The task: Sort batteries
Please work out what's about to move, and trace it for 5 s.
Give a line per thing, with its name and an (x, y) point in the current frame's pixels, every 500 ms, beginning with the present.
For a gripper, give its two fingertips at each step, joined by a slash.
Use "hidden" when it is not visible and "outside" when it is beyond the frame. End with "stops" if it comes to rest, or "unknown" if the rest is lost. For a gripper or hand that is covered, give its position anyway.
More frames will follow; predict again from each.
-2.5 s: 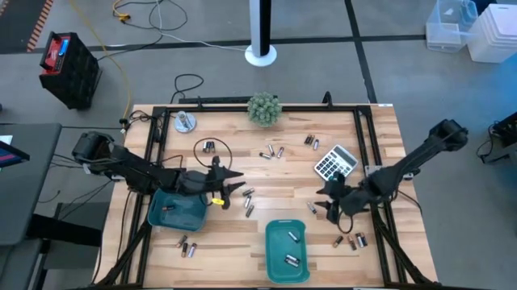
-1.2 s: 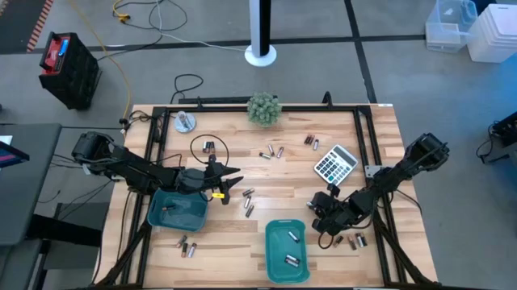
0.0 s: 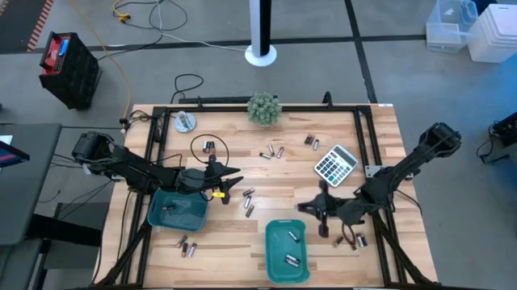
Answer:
silver and black battery: (300, 207) (290, 231) (275, 246) (273, 250) stops
black and copper battery: (248, 192) (248, 192) (248, 192) (248, 192) (248, 192) (248, 192) (248, 192) (248, 192) (248, 188) (249, 184) (235, 190)
robot's left gripper: (241, 170)/(244, 177) (240, 173)/(243, 179) (240, 179)/(242, 185) (238, 180)/(240, 187) (240, 179)/(242, 186) (243, 186)/(244, 194) (244, 187)/(246, 196) (245, 187)/(246, 195) (245, 187)/(246, 189) (245, 184)/(246, 185) (235, 187)/(235, 189)
robot's right gripper: (299, 209)/(299, 208) (291, 240)/(290, 235) (289, 247)/(287, 233) (292, 221)/(292, 206) (293, 197)/(294, 181) stops

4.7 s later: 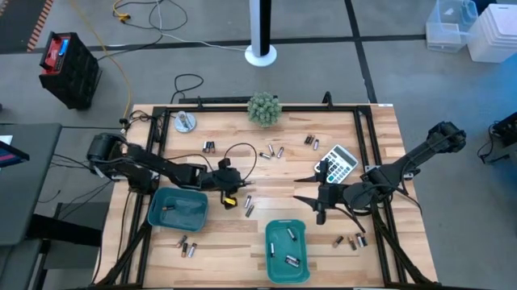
black and copper battery: (249, 183) (225, 195) (201, 204) (188, 202) (189, 202) (190, 202) (191, 202) hidden hidden hidden (191, 202)
robot's left gripper: (246, 182)/(246, 184) (221, 194)/(220, 196) (195, 206)/(195, 207) (181, 201)/(184, 205) (190, 194)/(195, 202) (204, 180)/(208, 189) (204, 171)/(209, 180) (203, 169)/(209, 178) (203, 168)/(208, 177) (202, 163)/(208, 172) (202, 163)/(208, 172)
robot's right gripper: (294, 195)/(295, 180) (294, 195)/(295, 180) (294, 195)/(295, 180) (294, 195)/(296, 180) (290, 182)/(294, 168) (287, 153)/(291, 141) (290, 157)/(290, 145) (285, 158)/(282, 148) (283, 154)/(280, 144) (296, 136)/(300, 127) (312, 142)/(320, 136)

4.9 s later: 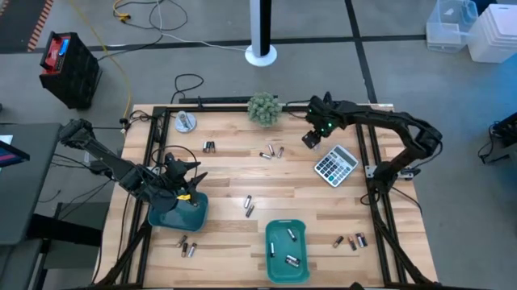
silver and black battery: (316, 144) (316, 144) (316, 144) (316, 144) (316, 144) (308, 165) (294, 200) (284, 227) (282, 236) (280, 236) (277, 235)
robot's left gripper: (202, 163)/(208, 172) (202, 163)/(208, 173) (202, 164)/(208, 173) (202, 163)/(208, 173) (202, 163)/(208, 173) (202, 163)/(208, 172) (203, 164)/(209, 173) (204, 162)/(211, 171) (205, 163)/(212, 171) (206, 165)/(212, 173) (236, 168)/(239, 178)
robot's right gripper: (310, 140)/(318, 134) (314, 146)/(322, 141) (314, 148)/(322, 143) (317, 149)/(320, 147) (318, 149)/(319, 149) (309, 149)/(310, 149) (291, 205)/(291, 205) (292, 235)/(291, 225) (289, 198)/(291, 185) (305, 142)/(313, 136) (302, 137)/(308, 129)

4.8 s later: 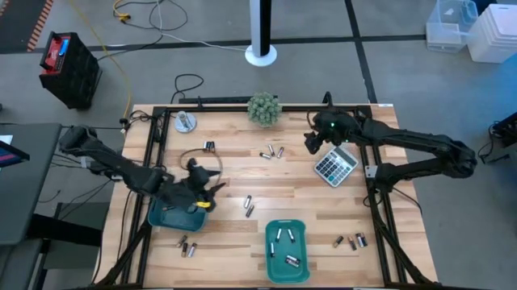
silver and black battery: (265, 155) (265, 155) (265, 155) (265, 155) (265, 155) (265, 155) hidden hidden (275, 240) (281, 238) (284, 250)
robot's left gripper: (222, 172)/(227, 182) (249, 156)/(250, 166) (262, 148)/(263, 157) (264, 153)/(264, 161) (262, 156)/(262, 160) (262, 158)/(262, 160) (268, 160)/(268, 162) (276, 203)/(275, 205) (274, 237)/(272, 239) (279, 227)/(272, 237) (279, 210)/(275, 221)
robot's right gripper: (303, 135)/(311, 128) (299, 150)/(302, 140) (300, 169)/(301, 157) (303, 174)/(303, 162) (302, 174)/(302, 162) (302, 174)/(302, 162) (299, 169)/(300, 157) (295, 151)/(299, 139) (298, 140)/(302, 129) (298, 140)/(302, 129) (300, 134)/(306, 125)

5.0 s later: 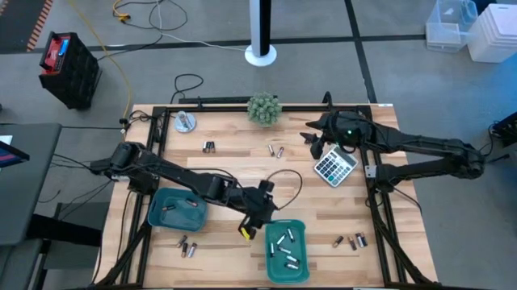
silver and black battery: (284, 250) (289, 240) (290, 239) (291, 238) (292, 238) (292, 238) (292, 238) (292, 238) (292, 238) (292, 238) hidden
robot's left gripper: (279, 210)/(275, 221) (271, 194)/(270, 205) (248, 181)/(250, 190) (231, 176)/(234, 185) (231, 178)/(233, 187) (231, 179)/(233, 187) stops
robot's right gripper: (300, 134)/(306, 125) (292, 139)/(299, 132) (285, 141)/(292, 135) (277, 150)/(284, 144) (279, 151)/(287, 145) (280, 155)/(288, 149) (282, 158)/(288, 153) (286, 163)/(290, 158) (288, 162)/(288, 162) (280, 154)/(280, 154) (280, 216)/(280, 216)

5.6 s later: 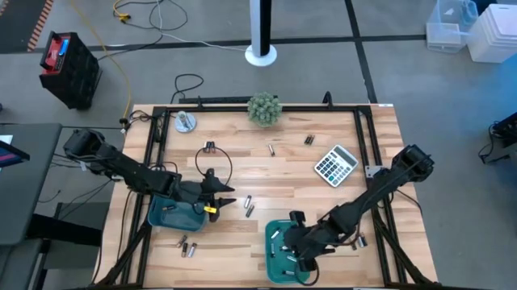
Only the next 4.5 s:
robot's left gripper: (235, 191)/(236, 200) (243, 211)/(244, 221) (244, 212)/(247, 223) (242, 214)/(245, 224) (244, 214)/(248, 224) (244, 214)/(248, 222) (245, 214)/(250, 222) stops
robot's right gripper: (286, 252)/(284, 241) (281, 237)/(280, 222) (280, 235)/(280, 219) stops

